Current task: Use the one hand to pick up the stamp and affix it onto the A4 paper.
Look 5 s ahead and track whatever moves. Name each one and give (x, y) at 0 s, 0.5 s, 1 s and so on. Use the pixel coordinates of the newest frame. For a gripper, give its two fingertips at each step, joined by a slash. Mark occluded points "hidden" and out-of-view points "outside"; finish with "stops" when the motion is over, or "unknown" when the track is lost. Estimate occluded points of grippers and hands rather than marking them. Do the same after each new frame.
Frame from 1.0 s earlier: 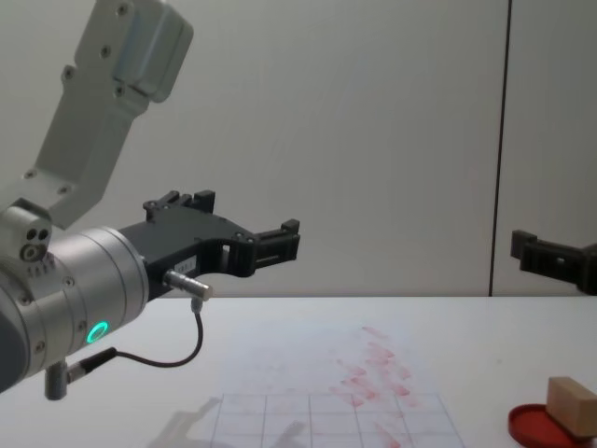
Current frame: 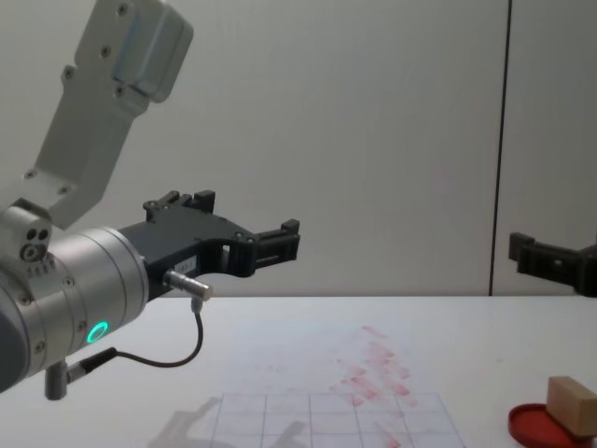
wooden block stamp: (573, 408) (573, 408) (573, 408) (573, 408) (574, 408) (566, 393) (526, 376) (451, 384) (415, 411) (408, 414) (408, 414)
right gripper: (516, 246)/(595, 235) (516, 288)/(595, 275) (525, 338)/(595, 327) (530, 373)/(592, 363) (543, 397)/(578, 390) (542, 382)/(573, 376) (507, 367)/(536, 361) (433, 374)/(463, 368) (396, 401)/(424, 395) (389, 409)/(418, 401) (389, 413)/(418, 405)

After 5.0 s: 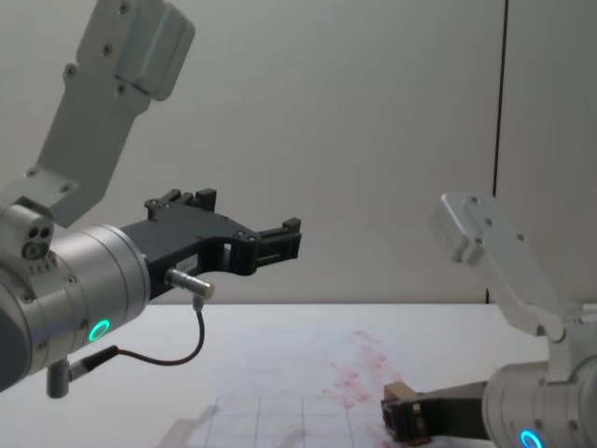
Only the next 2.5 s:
wooden block stamp: (408, 414) (415, 357) (450, 287) (506, 327) (551, 385) (560, 410)
right gripper: (389, 413)/(418, 405) (396, 355)/(425, 348) (431, 285)/(460, 279) (486, 325)/(515, 319) (527, 381)/(562, 374) (523, 399)/(576, 389)

